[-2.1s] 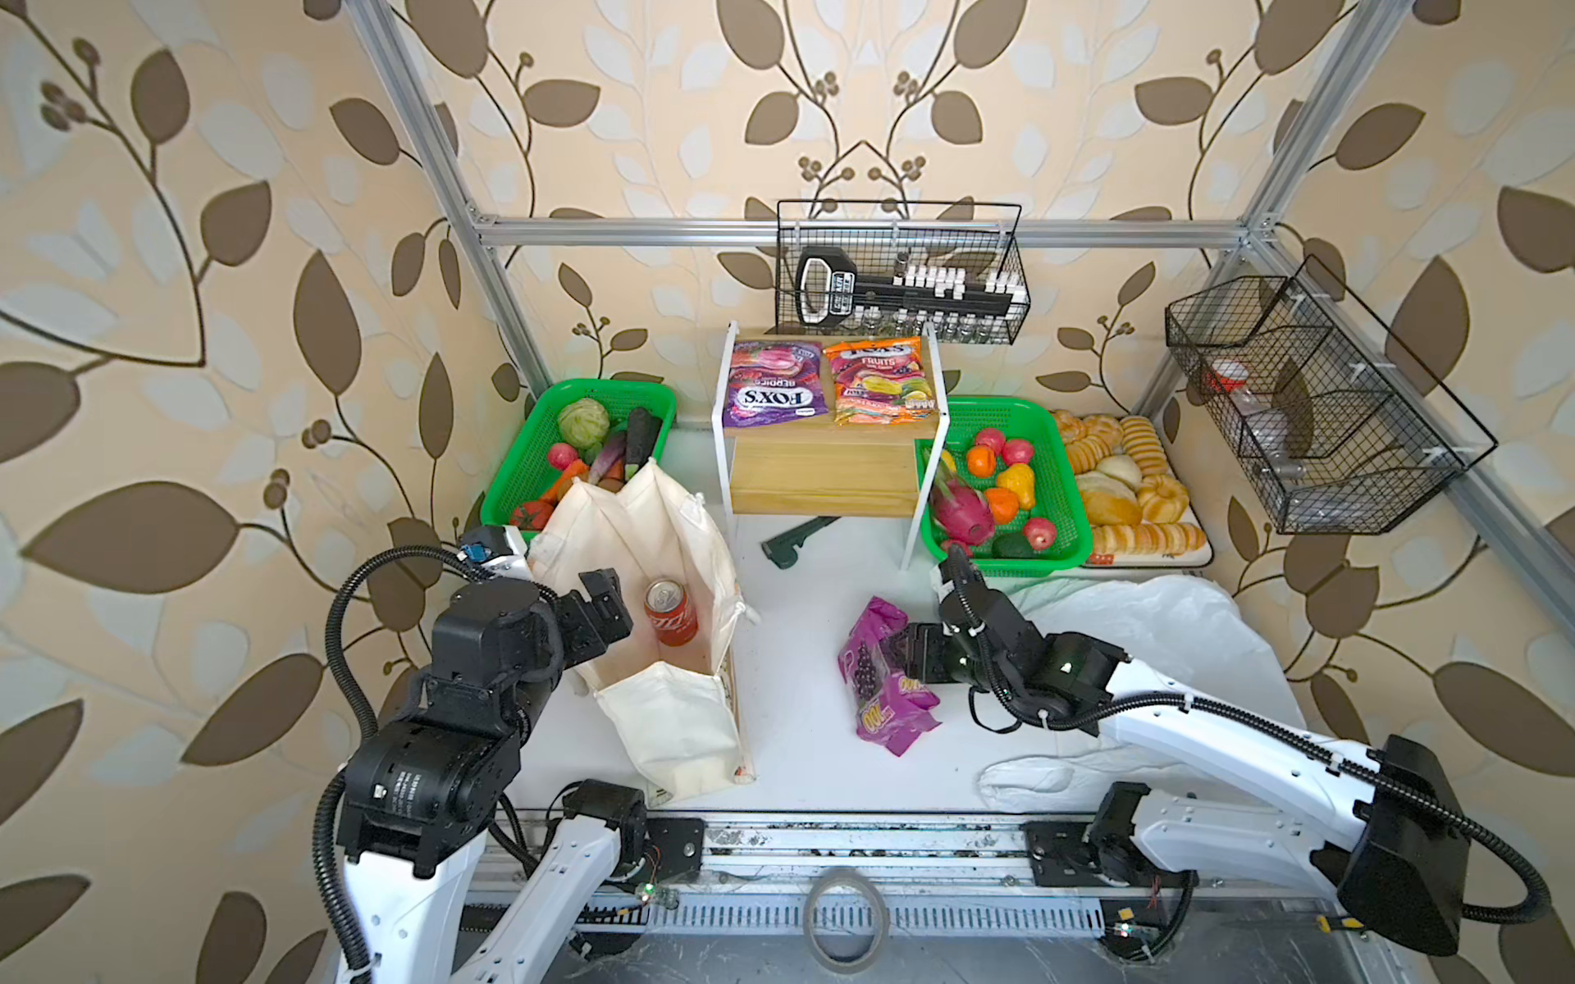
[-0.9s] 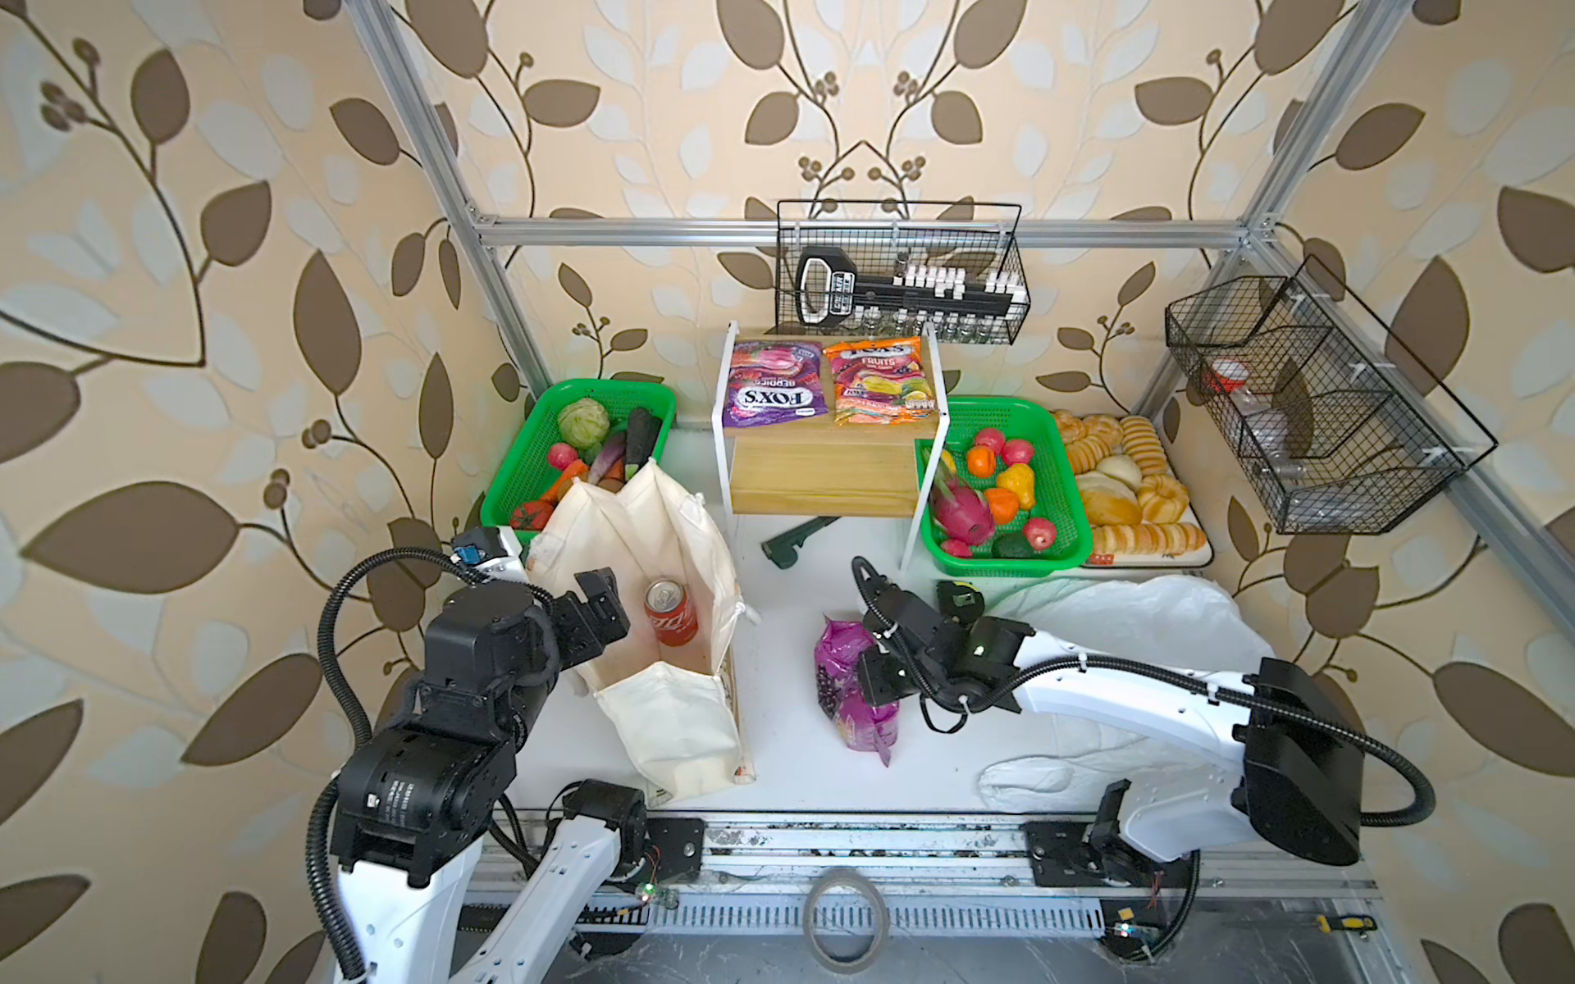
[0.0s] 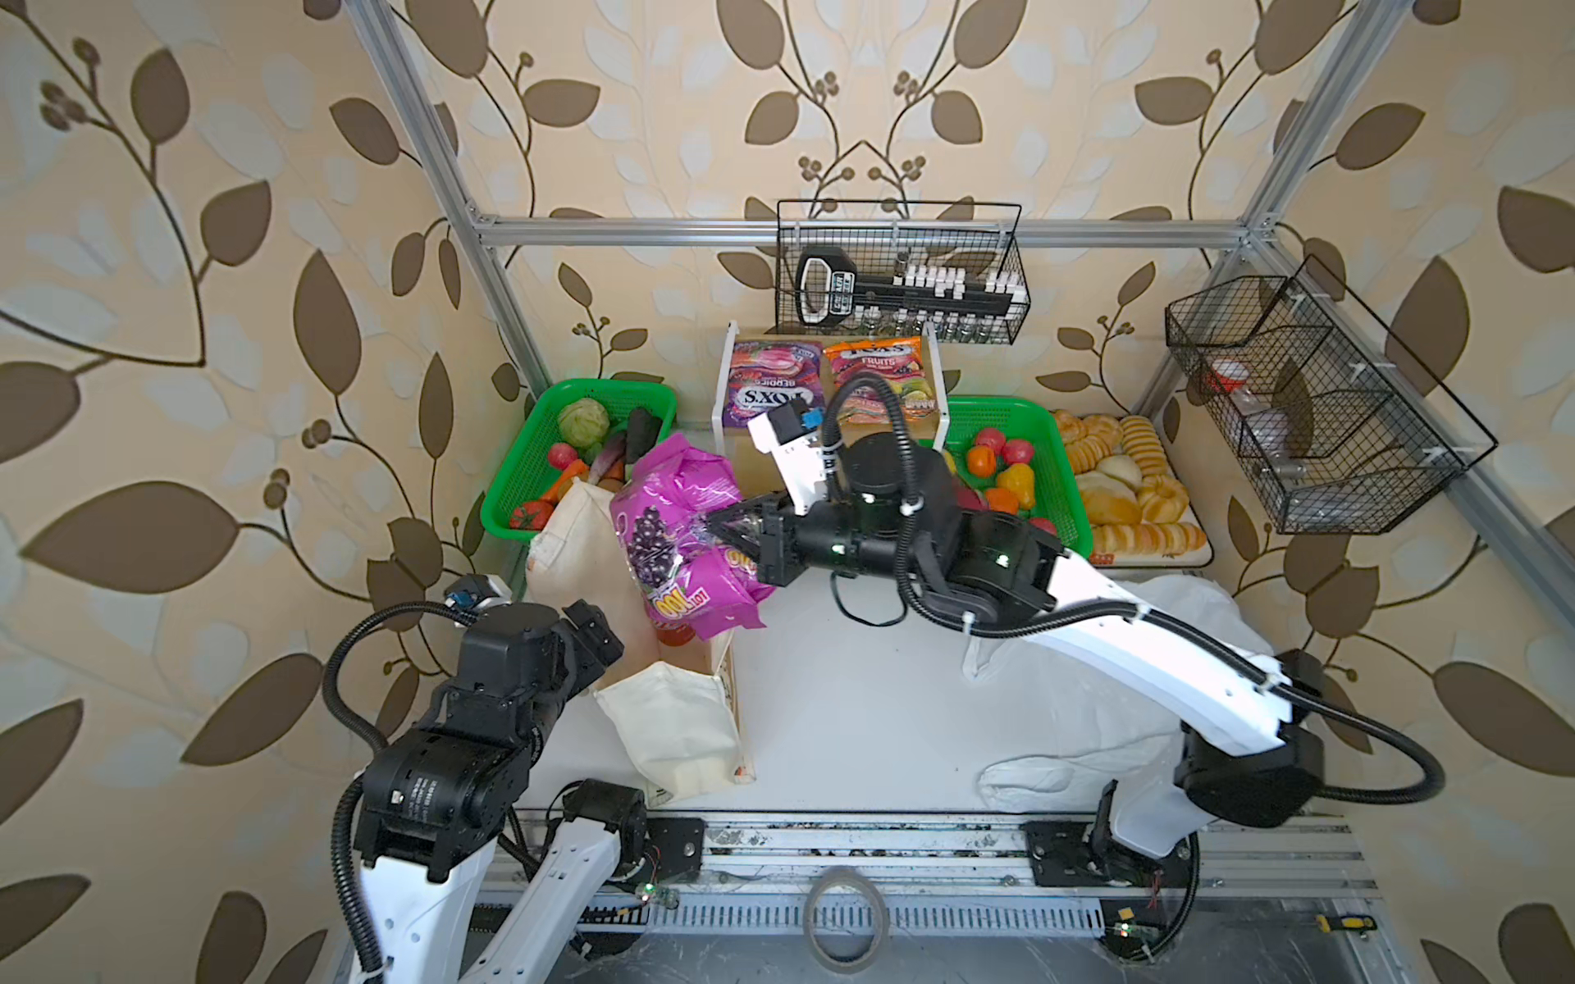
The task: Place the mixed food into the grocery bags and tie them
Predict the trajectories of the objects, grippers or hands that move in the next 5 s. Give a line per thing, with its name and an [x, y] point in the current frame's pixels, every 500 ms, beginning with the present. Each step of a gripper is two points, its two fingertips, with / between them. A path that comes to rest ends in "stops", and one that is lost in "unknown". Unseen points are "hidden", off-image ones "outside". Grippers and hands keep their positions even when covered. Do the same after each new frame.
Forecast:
purple snack bag: [687, 536] [662, 579] [664, 602] [666, 625] [667, 643] stops
robot's left gripper: [535, 660]/[600, 613] [578, 651]/[593, 639] [601, 637]/[602, 636] [605, 632]/[606, 631] [593, 629]/[595, 628] [563, 637]/[593, 618] [515, 647]/[581, 609] [506, 652]/[578, 611] stops
robot's right gripper: [712, 520]/[715, 518] [670, 575]/[673, 573] [675, 650]/[678, 649] [652, 684]/[677, 669] [680, 602]/[709, 582] [878, 433]/[902, 440] [917, 403]/[934, 425] [904, 398]/[914, 419] [903, 430]/[904, 432] [900, 425]/[910, 451] [899, 433]/[904, 447]

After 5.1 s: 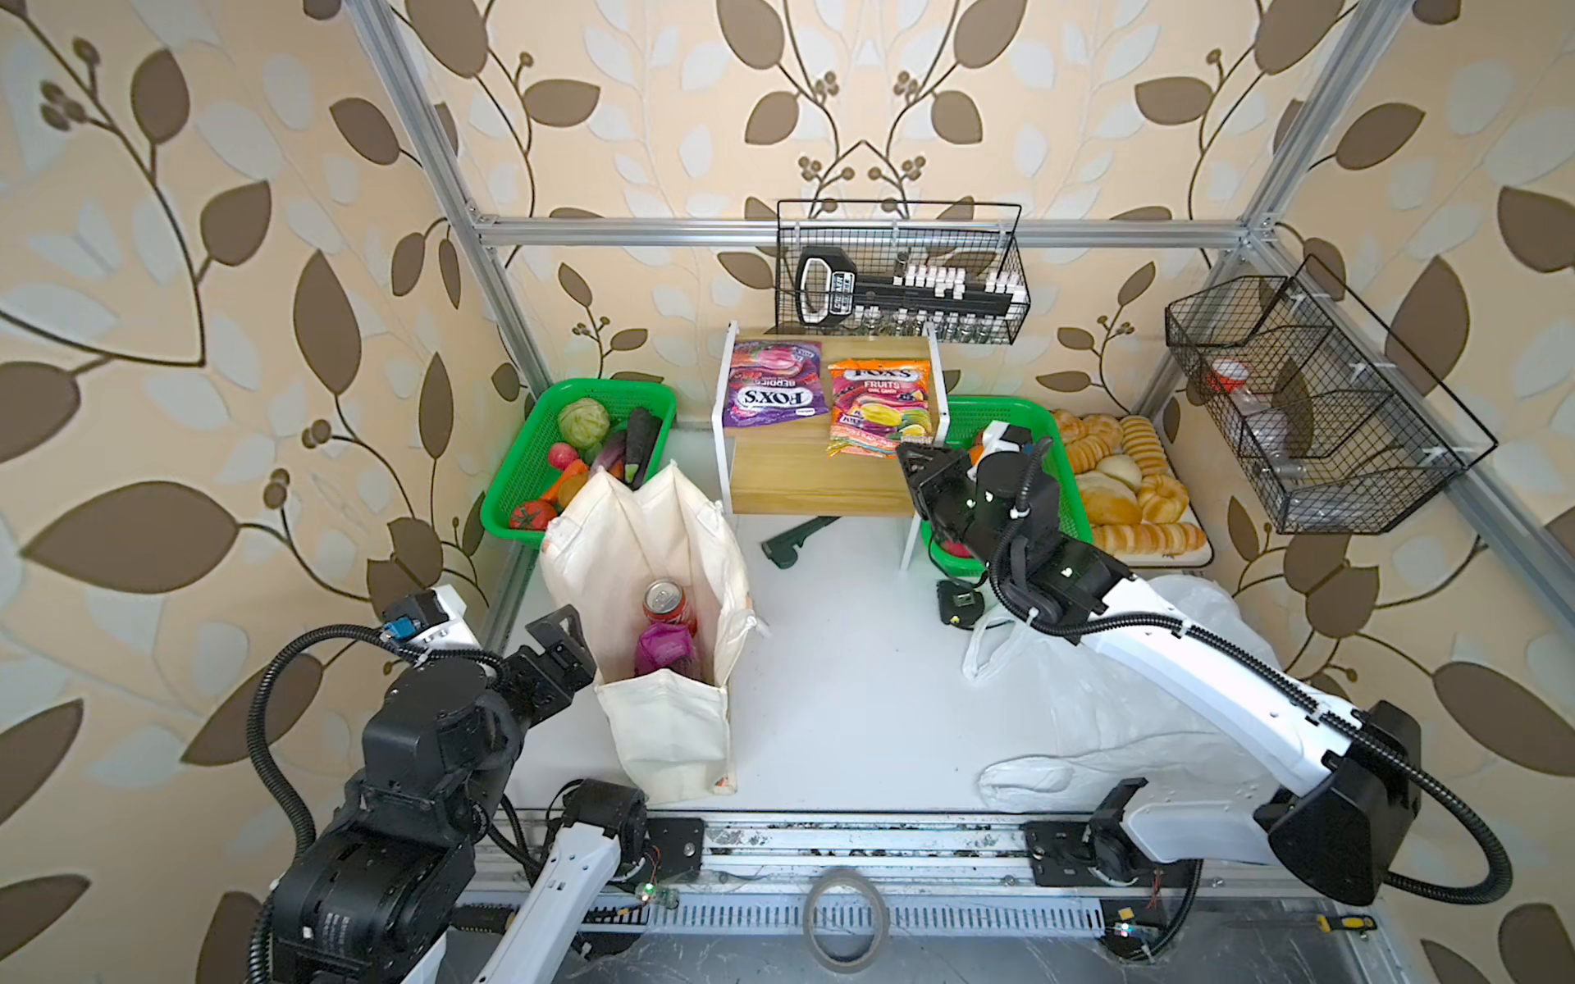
orange Fox's candy bag: [881, 408] [879, 407] [880, 406] [875, 417] [832, 438] [763, 477] [680, 595] [637, 640] stops
robot's left gripper: [501, 652]/[574, 610] [500, 652]/[574, 610] [498, 658]/[573, 615] [498, 658]/[573, 615] [505, 662]/[583, 618] [538, 662]/[602, 625] [543, 668]/[600, 632] [540, 669]/[597, 634] [535, 667]/[594, 630] [533, 651]/[604, 607] [521, 641]/[596, 598]
robot's right gripper: [901, 447]/[905, 459] [901, 438]/[910, 466] [897, 425]/[902, 443] [896, 436]/[896, 438] [884, 435]/[885, 435] [773, 483]/[774, 483] [682, 583]/[683, 582] [641, 642]/[643, 641] [636, 655]/[651, 648] [733, 557]/[762, 544] [711, 584]/[744, 578]

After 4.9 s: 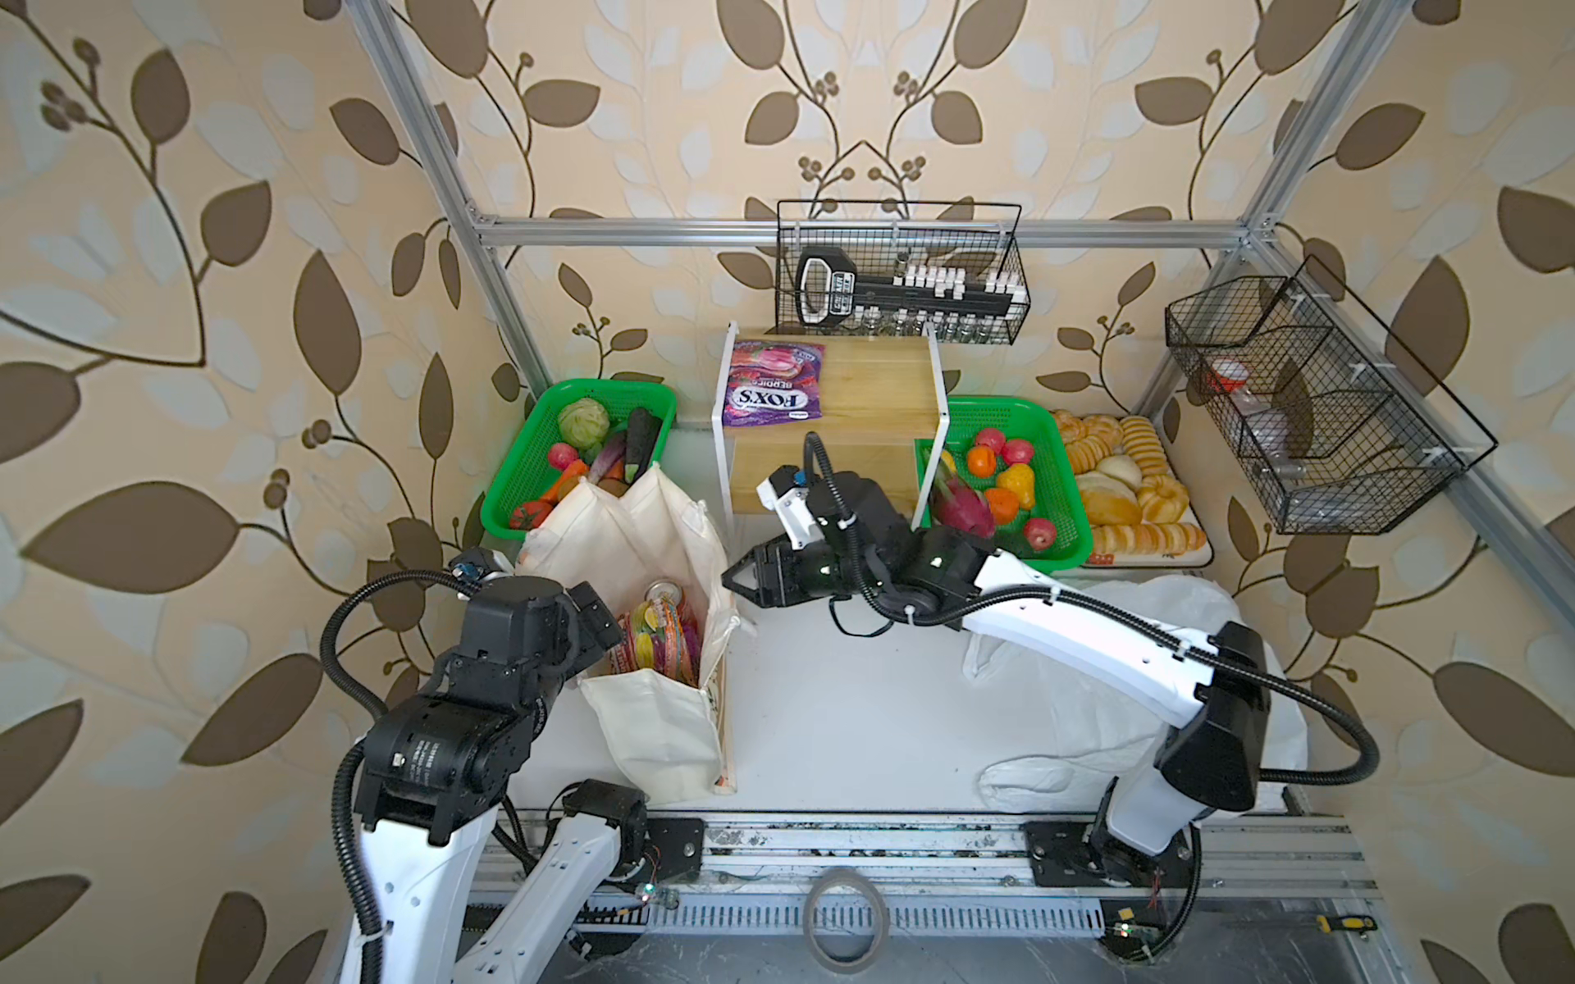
orange Fox's candy bag: [650, 640] [647, 640] [645, 640] [640, 635] [618, 632] [571, 640] [531, 639] [517, 635] hidden hidden hidden
cream canvas tote bag: [637, 627] [637, 627] [640, 627] [637, 625] [603, 613] [559, 618] [523, 625] [501, 623] [484, 630] stops
robot's left gripper: [524, 643]/[597, 599] [521, 628]/[599, 594] [521, 632]/[581, 594] [546, 587]/[548, 586] [507, 554]/[509, 553] [442, 558]/[444, 556] [395, 570]/[397, 568] [383, 555]/[392, 548] [351, 550]/[391, 515] [536, 446]/[564, 414] [780, 593]/[819, 583]
robot's right gripper: [724, 580]/[755, 574] [693, 579]/[726, 573] [695, 581]/[724, 575] [701, 571]/[703, 571] [644, 567]/[645, 566] [590, 578]/[592, 578] [561, 577]/[564, 577] [550, 574]/[556, 573] [580, 530]/[608, 524] [871, 514]/[900, 510] [1072, 610]/[1100, 630]

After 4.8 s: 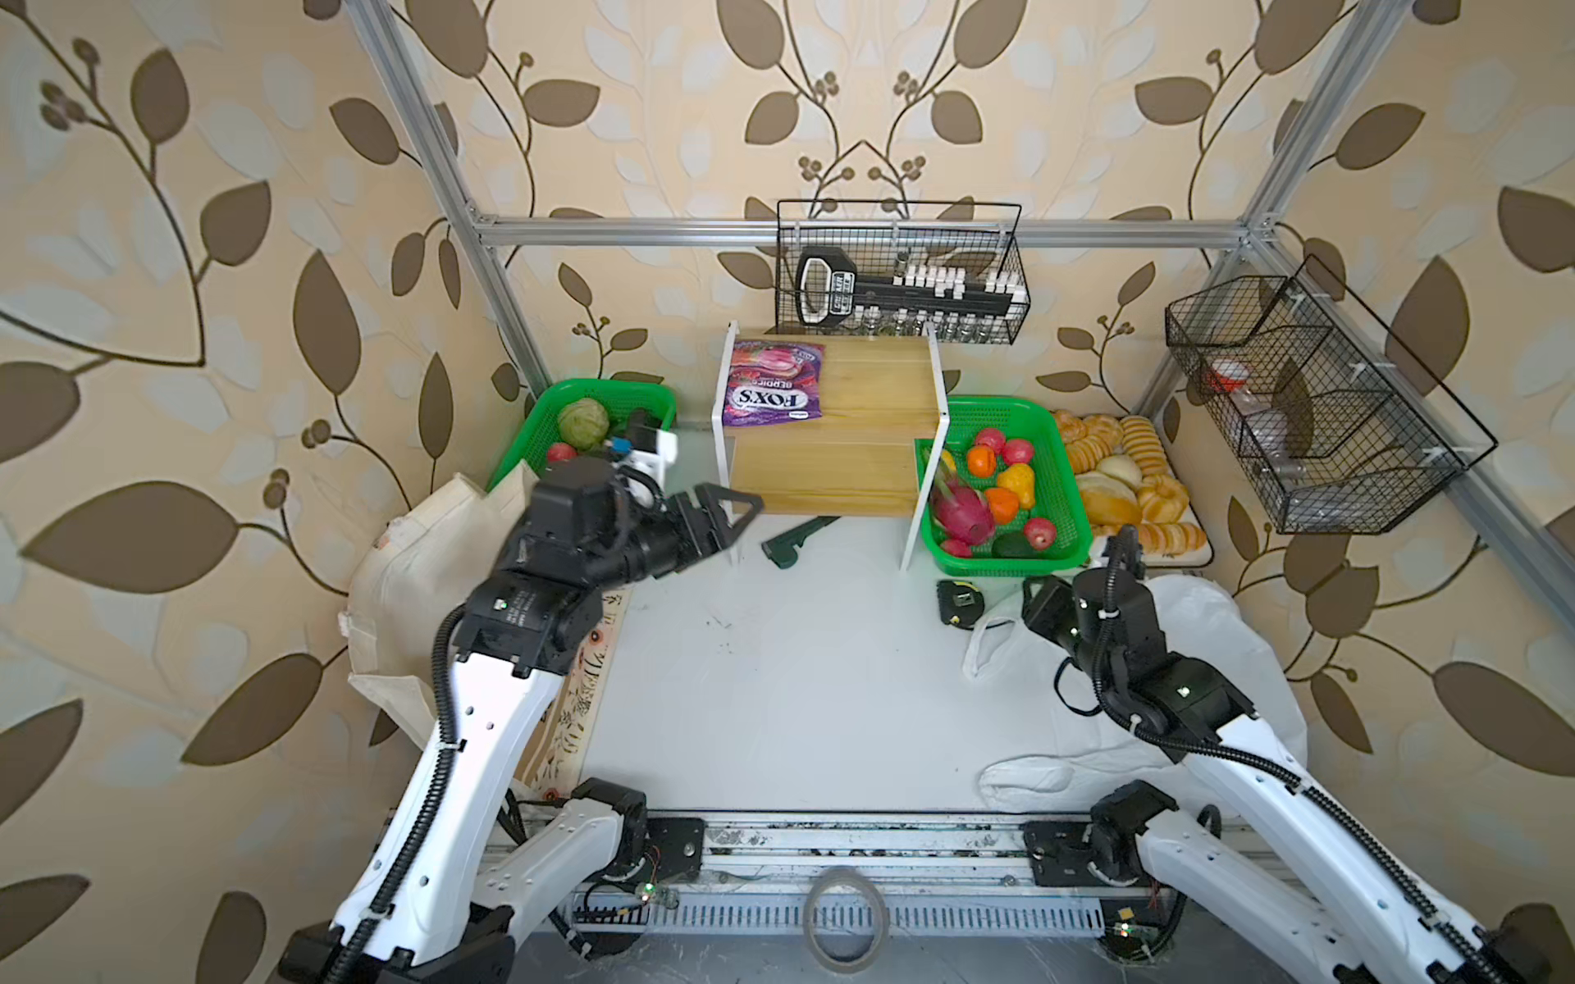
white plastic bag: [1142, 691] [1142, 691] [1138, 691] [1117, 689] [1023, 690] [924, 688] [865, 668] [841, 664] [843, 676] [833, 667] [827, 667]
robot's left gripper: [726, 519]/[758, 501] [780, 606]/[825, 599] [750, 612]/[799, 604] [727, 614]/[780, 607] [722, 615]/[775, 608] [720, 620]/[770, 614] [701, 626]/[754, 616] [669, 611]/[733, 619] [720, 604]/[722, 605] [718, 575]/[720, 576] [724, 578]/[726, 579]
robot's right gripper: [1025, 581]/[1051, 596] [1084, 639]/[1116, 660] [1066, 674]/[1102, 697] [1061, 680]/[1063, 681] [964, 669]/[966, 670] [880, 629]/[882, 629] [860, 614]/[861, 615] [858, 613]/[859, 614] [859, 620]/[860, 620] [911, 563]/[925, 568] [992, 539]/[1022, 551]

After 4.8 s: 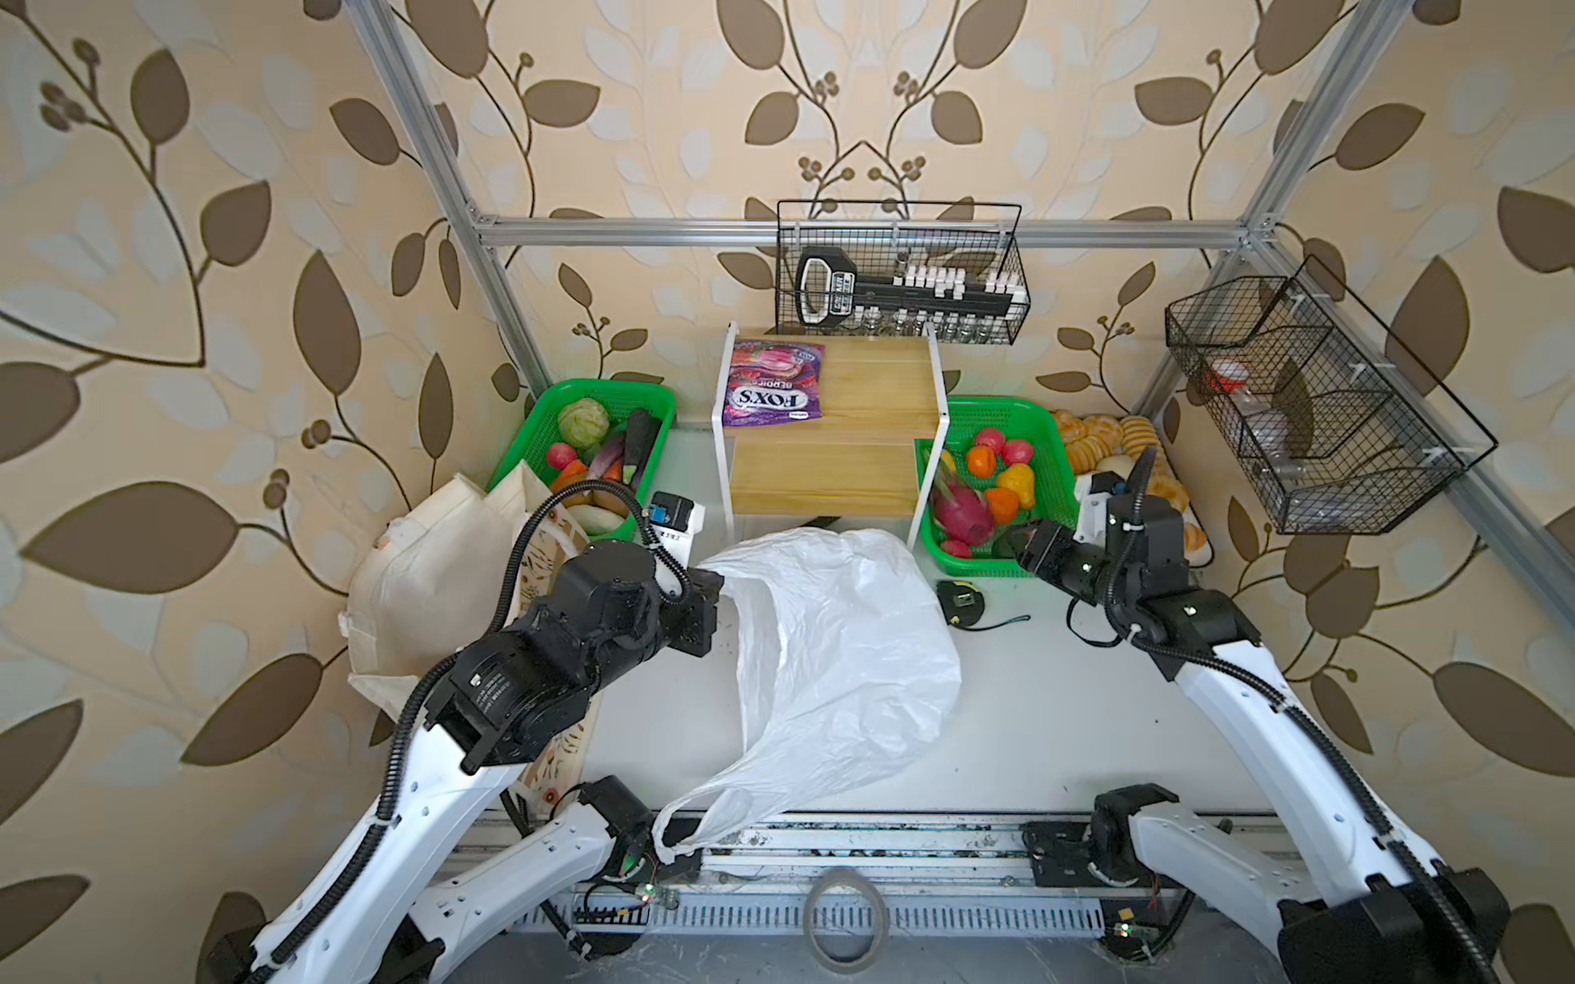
pink dragon fruit: [962, 509] [962, 509] [960, 507] [965, 499] [983, 483] [970, 512] [896, 600] [758, 688] [744, 665] [800, 633] [818, 632]
robot's left gripper: [721, 578]/[723, 579] [725, 574]/[727, 574] [731, 567]/[732, 568] [729, 566]/[731, 566] [726, 571]/[728, 571] [722, 571]/[723, 571] [726, 560]/[728, 560] [727, 550]/[729, 550] [725, 546]/[727, 546] [713, 554]/[715, 555] [713, 561]/[715, 561]
robot's right gripper: [1005, 532]/[1029, 546] [955, 519]/[997, 524] [943, 518]/[991, 513] [954, 510]/[984, 509] [974, 492]/[1001, 498] [1016, 491]/[1036, 501] [924, 618]/[932, 607] [778, 713]/[796, 686] [753, 680]/[780, 659] [827, 656]/[858, 642] [821, 644]/[862, 625]

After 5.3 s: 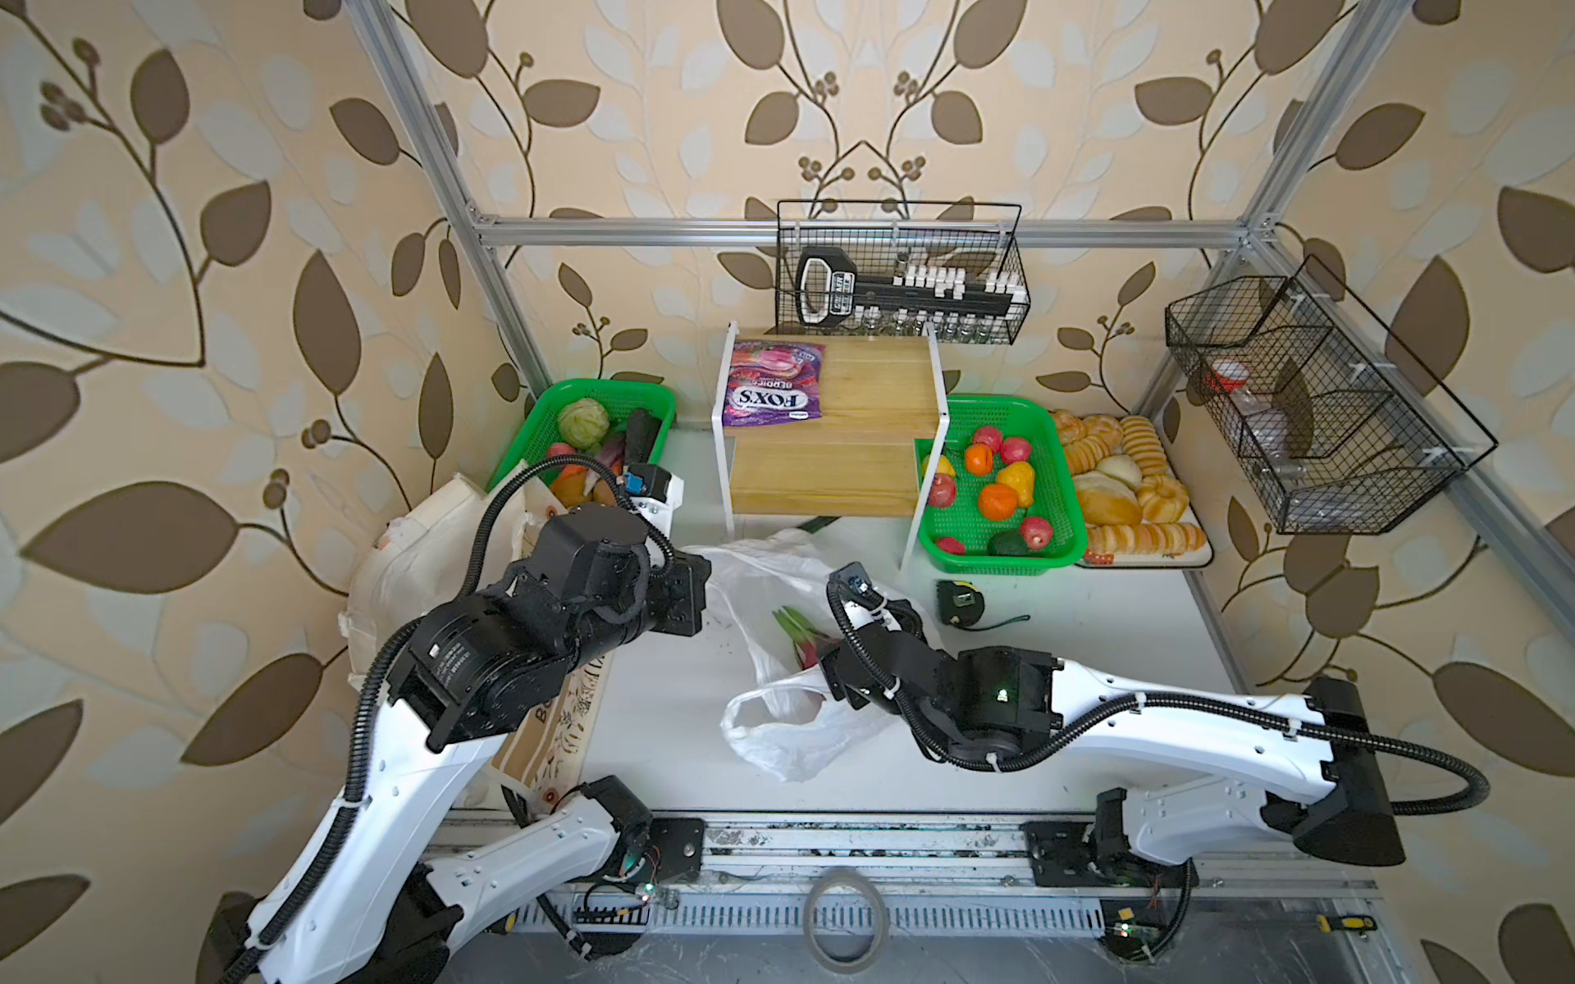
orange fruit: [997, 502] hidden [997, 502] [997, 502] [995, 501] [993, 500] [992, 499] [989, 499] [989, 499] [978, 493] [825, 635]
robot's right gripper: [818, 641]/[869, 610] [880, 557]/[918, 531] [990, 547]/[1027, 562] [982, 501]/[1024, 510] [976, 503]/[1013, 510] [988, 486]/[1018, 493] [979, 478]/[1021, 488] [971, 489]/[1011, 497] [971, 498]/[1003, 504] [968, 479]/[998, 484] [798, 670]/[814, 638]

